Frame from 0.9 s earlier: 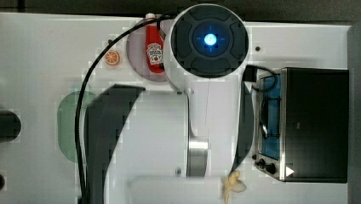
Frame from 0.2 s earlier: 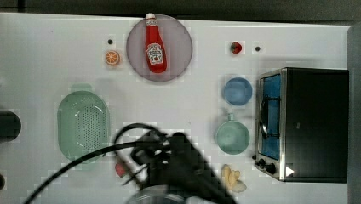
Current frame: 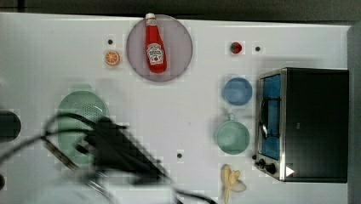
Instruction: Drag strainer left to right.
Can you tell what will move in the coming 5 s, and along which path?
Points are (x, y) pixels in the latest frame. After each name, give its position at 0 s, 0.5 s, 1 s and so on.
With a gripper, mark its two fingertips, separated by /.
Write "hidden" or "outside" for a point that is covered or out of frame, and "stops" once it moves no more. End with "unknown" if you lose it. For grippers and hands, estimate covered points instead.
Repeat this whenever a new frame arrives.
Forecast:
green oval strainer: (83, 127) (83, 127) (83, 127) (83, 127) (83, 127) (90, 126) (101, 124) (117, 123) (140, 122) (163, 122) (182, 124)
gripper: (152, 169)/(117, 134) (88, 163)/(62, 141) (71, 154)/(59, 128) (84, 146)/(81, 121) (92, 142)/(90, 118) (104, 143)/(104, 120) (117, 141)/(119, 118) (136, 136)/(138, 113) (158, 135)/(160, 112) (179, 134)/(181, 111) (197, 135)/(198, 113)

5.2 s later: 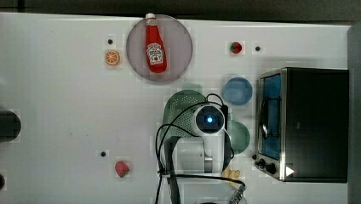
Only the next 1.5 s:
gripper: (202, 138)/(203, 115) (201, 133)/(198, 110) (206, 136)/(196, 109) (217, 156)/(193, 119)

